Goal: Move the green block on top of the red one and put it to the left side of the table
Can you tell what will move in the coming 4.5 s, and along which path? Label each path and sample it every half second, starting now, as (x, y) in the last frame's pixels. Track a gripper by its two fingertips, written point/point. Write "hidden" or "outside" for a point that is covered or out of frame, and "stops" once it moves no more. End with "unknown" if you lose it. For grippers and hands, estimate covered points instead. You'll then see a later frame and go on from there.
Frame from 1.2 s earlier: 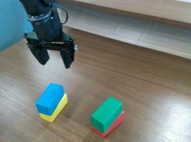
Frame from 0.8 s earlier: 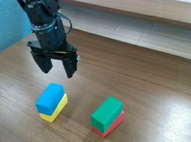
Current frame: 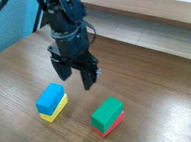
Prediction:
green block: (107, 114) (107, 114) (106, 115) (105, 115) (104, 116) (74, 86) (49, 67) (23, 69) (22, 81) (23, 83)
black robot gripper: (64, 80)/(87, 90) (81, 94)/(104, 106) (85, 101)/(106, 112) (90, 107)/(109, 118) (94, 114)/(112, 123) (66, 86)/(83, 91) (39, 67)/(57, 71) (14, 70)/(33, 72) (13, 81)/(29, 83) (14, 84)/(31, 85)

